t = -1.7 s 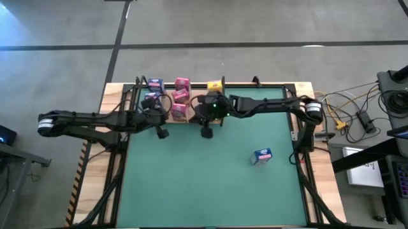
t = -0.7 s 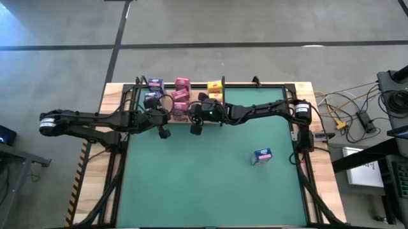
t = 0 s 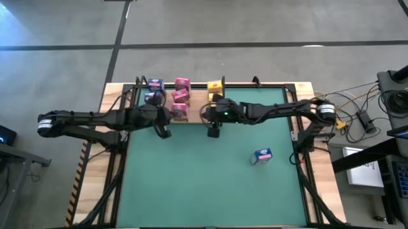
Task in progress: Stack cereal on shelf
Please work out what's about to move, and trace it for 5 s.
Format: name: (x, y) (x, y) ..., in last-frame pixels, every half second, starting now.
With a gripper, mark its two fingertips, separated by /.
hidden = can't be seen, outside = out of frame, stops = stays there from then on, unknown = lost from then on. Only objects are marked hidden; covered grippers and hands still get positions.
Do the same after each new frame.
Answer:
robot's left gripper: (177, 114)/(177, 114) (182, 92)/(182, 92) (179, 91)/(181, 100) (179, 90)/(181, 99) (180, 90)/(180, 99) (179, 90)/(179, 100) (180, 90)/(179, 100) (182, 83)/(182, 93) (190, 96)/(191, 106) (192, 123)/(191, 133) (192, 132)/(191, 142)
robot's right gripper: (199, 115)/(199, 115) (214, 115)/(214, 115) (217, 116)/(217, 116) (217, 116)/(217, 116) (217, 116)/(217, 116) (217, 116)/(217, 116) (217, 116)/(217, 116) (217, 116)/(217, 116) (217, 116)/(217, 116) (218, 127)/(218, 127) (214, 137)/(214, 137)

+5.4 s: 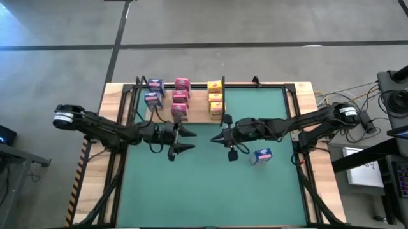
blue cereal box: (261, 156) (261, 156) (261, 156) (261, 156) (261, 156) (251, 156) (240, 156) (227, 152) (207, 139) (203, 134) (202, 135)
robot's left gripper: (196, 136)/(195, 145) (199, 136)/(198, 146) (200, 135)/(199, 145) (200, 135)/(199, 145) (200, 135)/(199, 145) (197, 131)/(196, 142) (182, 126)/(180, 137) (182, 124)/(180, 135) (184, 132)/(183, 142) (196, 131)/(197, 141) (204, 130)/(206, 142)
robot's right gripper: (211, 141)/(211, 141) (209, 142)/(209, 142) (213, 144)/(213, 144) (229, 143)/(229, 143) (257, 148)/(257, 144) (267, 161)/(265, 148) (260, 162)/(259, 153) (229, 153)/(228, 150) (213, 140)/(213, 137) (208, 135)/(208, 132) (207, 136)/(207, 133)

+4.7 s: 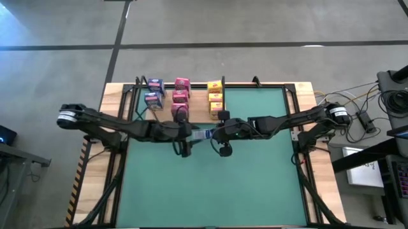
blue cereal box: (202, 134) (203, 136) (198, 142) (193, 147) (186, 146) (175, 132) (172, 128) (178, 130) (182, 132) (185, 131) (187, 131)
robot's left gripper: (200, 129)/(202, 140) (205, 130)/(207, 141) (205, 136)/(205, 140) (199, 142)/(200, 148) (185, 146)/(184, 151) (174, 132)/(175, 137) (171, 125)/(172, 131) (178, 129)/(179, 135) (183, 132)/(185, 138) (185, 131)/(187, 136) (185, 129)/(186, 135)
robot's right gripper: (208, 135)/(208, 132) (207, 139)/(207, 135) (206, 140)/(206, 131) (213, 138)/(211, 126) (218, 145)/(216, 135) (206, 142)/(204, 131) (198, 134)/(197, 124) (198, 145)/(195, 135) (194, 141)/(192, 131) (194, 139)/(193, 129) (194, 133)/(194, 123)

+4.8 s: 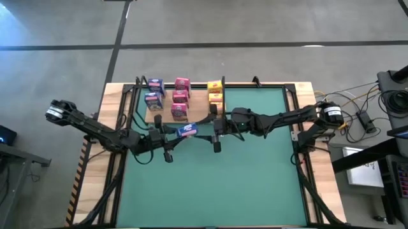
blue cereal box: (187, 131) (187, 132) (186, 132) (186, 133) (186, 133) (186, 134) (186, 133) (190, 131) (197, 128) (200, 129) (201, 129)
robot's left gripper: (185, 130)/(186, 135) (185, 130)/(186, 135) (186, 132)/(187, 137) (185, 131)/(187, 137) (185, 131)/(186, 137) (185, 131)/(186, 137) (185, 129)/(187, 138) (182, 125)/(186, 140) (182, 126)/(186, 141) (185, 128)/(189, 143) (194, 125)/(198, 140)
robot's right gripper: (194, 136)/(193, 125) (195, 136)/(193, 125) (194, 138)/(192, 127) (193, 139)/(191, 128) (193, 138)/(191, 127) (189, 141)/(187, 131) (189, 140)/(187, 133) (194, 134)/(192, 127) (201, 129)/(201, 123) (208, 133)/(207, 127) (208, 133)/(207, 127)

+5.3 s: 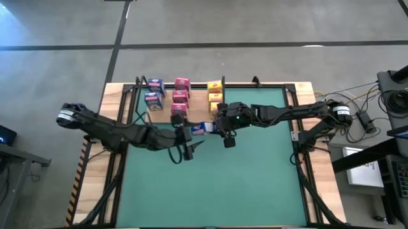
blue cereal box: (201, 128) (201, 128) (202, 128) (202, 128) (201, 128) (181, 131) hidden hidden hidden hidden hidden
robot's left gripper: (201, 125)/(204, 139) (197, 119)/(202, 133) (200, 121)/(204, 133) (201, 123)/(204, 131) (198, 124)/(200, 131) (183, 127)/(184, 134) (157, 120)/(158, 127) (155, 114)/(157, 120) (157, 112)/(158, 118) stops
robot's right gripper: (209, 133)/(208, 127) (209, 132)/(208, 126) (209, 132)/(208, 126) (209, 132)/(208, 125) (212, 132)/(211, 122) (216, 133)/(215, 122) stops

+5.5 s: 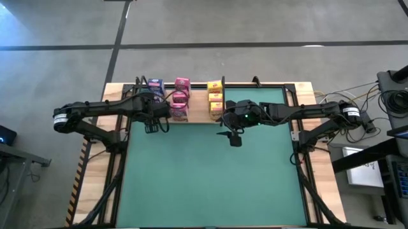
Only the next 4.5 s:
robot's left gripper: (152, 106)/(153, 115) (156, 97)/(159, 106) (160, 96)/(165, 101) (162, 101)/(163, 102) (162, 105)/(163, 106) (159, 106)/(160, 107) (158, 104)/(159, 105) (167, 110)/(168, 112) (169, 118)/(169, 119) (153, 88)/(154, 89)

